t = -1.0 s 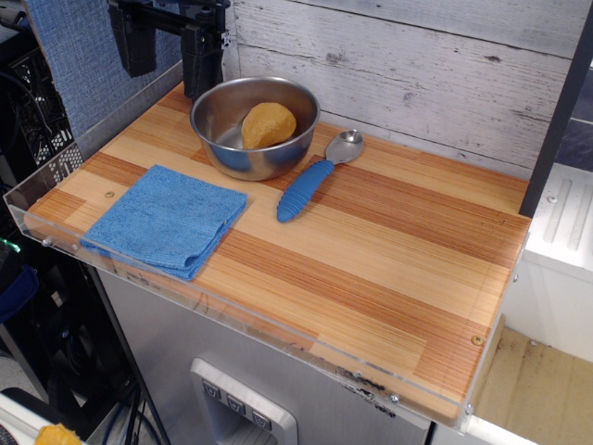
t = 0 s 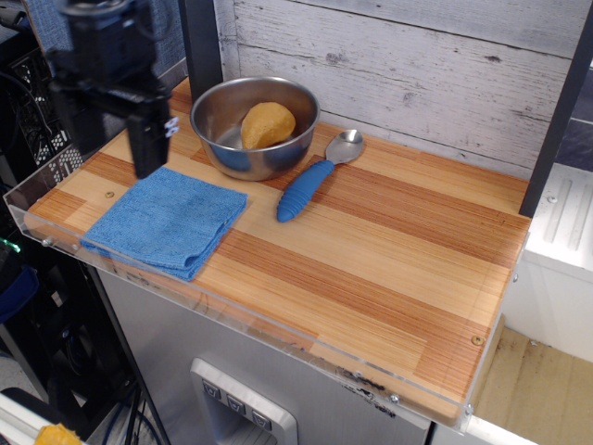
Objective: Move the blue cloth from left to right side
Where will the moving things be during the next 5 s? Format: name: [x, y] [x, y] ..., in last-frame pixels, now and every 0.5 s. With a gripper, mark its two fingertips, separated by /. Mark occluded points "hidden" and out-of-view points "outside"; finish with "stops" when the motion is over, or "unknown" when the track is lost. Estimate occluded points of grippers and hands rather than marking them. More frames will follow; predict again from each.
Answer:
blue cloth: [167, 222] [167, 222] [167, 222] [166, 222] [161, 222] [191, 236] [282, 273] [326, 279] [335, 280] stops
black robot gripper: [88, 152]/[146, 176] [88, 187]/[145, 211] [103, 222]/[158, 247] [95, 233]/[151, 257] [89, 242]/[142, 265] [119, 251]/[173, 275] [210, 285]/[265, 308] [282, 322]/[342, 361] [302, 334]/[359, 376] [300, 332]/[361, 373] [299, 330]/[363, 368]

